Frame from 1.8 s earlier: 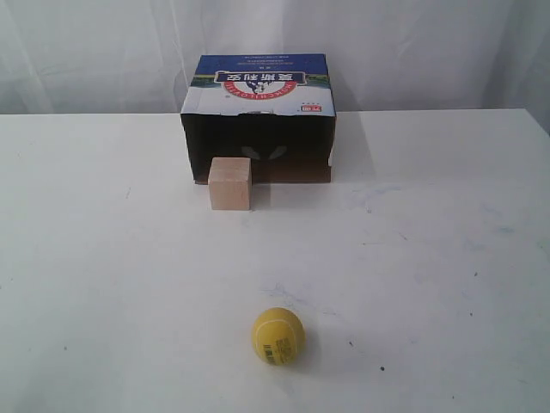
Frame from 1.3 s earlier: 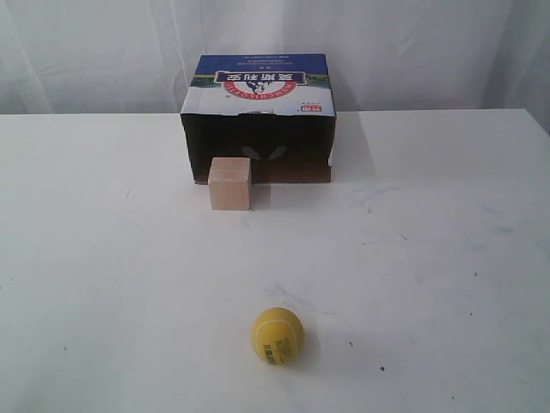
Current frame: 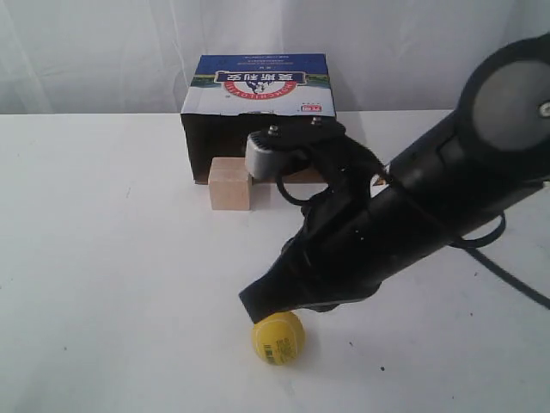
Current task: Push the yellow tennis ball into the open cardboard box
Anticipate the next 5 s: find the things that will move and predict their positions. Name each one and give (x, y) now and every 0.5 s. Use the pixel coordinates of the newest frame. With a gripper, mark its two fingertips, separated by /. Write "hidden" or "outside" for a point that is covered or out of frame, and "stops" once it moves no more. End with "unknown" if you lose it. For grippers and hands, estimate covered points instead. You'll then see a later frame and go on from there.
yellow tennis ball: (278, 336) (278, 336) (278, 336) (278, 336) (278, 336) (278, 333) (278, 327) (281, 315) (283, 305) (284, 305) (285, 316)
robot's right gripper: (271, 299)/(271, 299) (272, 334)/(272, 334) (244, 332)/(244, 331) (246, 343)/(246, 343) (255, 343)/(255, 343) (264, 355)/(264, 355) (266, 337)/(266, 337) (268, 315)/(268, 315) (275, 291)/(275, 291) (270, 279)/(270, 279) (284, 312)/(284, 312)

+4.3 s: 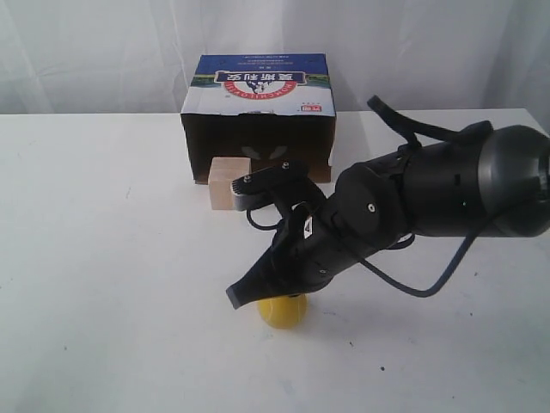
yellow tennis ball: (282, 303) (286, 309) (284, 319) (293, 298) (338, 274) (352, 263) (353, 256) (349, 253) (344, 249) (335, 238) (324, 217)
robot's right gripper: (271, 284)/(271, 284) (263, 262)/(263, 262) (278, 314)/(278, 313) (301, 265)/(301, 265) (326, 236)/(326, 236) (370, 244)/(370, 244) (359, 234)/(359, 234) (354, 230)/(354, 230) (346, 223)/(346, 223) (338, 195)/(338, 195) (335, 193)/(335, 193)

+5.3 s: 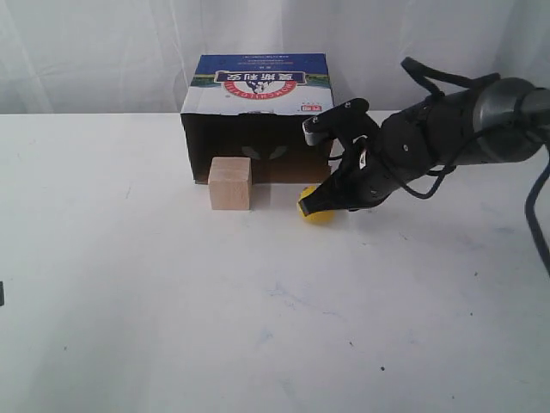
yellow tennis ball: (317, 204) (311, 188) (305, 173) (300, 161) (294, 152) (281, 143) (266, 134) (252, 122) (243, 112) (230, 116) (227, 127)
robot's right gripper: (338, 199)/(338, 199) (320, 206)/(320, 206) (291, 159)/(291, 159) (295, 159)/(295, 159) (303, 172)/(303, 172) (293, 156)/(293, 156) (327, 205)/(327, 205) outside outside (516, 227)/(516, 227) (532, 245)/(532, 245)

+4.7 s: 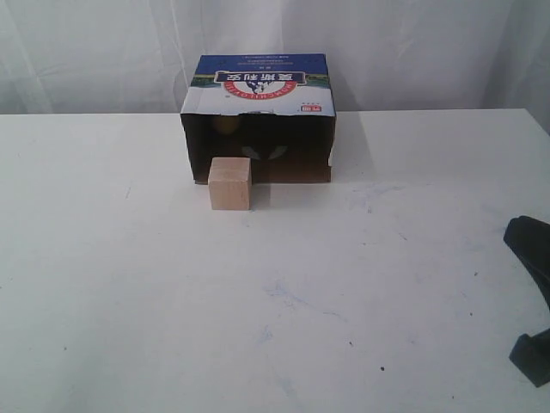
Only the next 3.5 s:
yellow tennis ball: (225, 120) (228, 132) (231, 141) (231, 132) (234, 123) (238, 118) (235, 121) (232, 129)
robot's right gripper: (516, 227)/(516, 227) outside outside outside stops

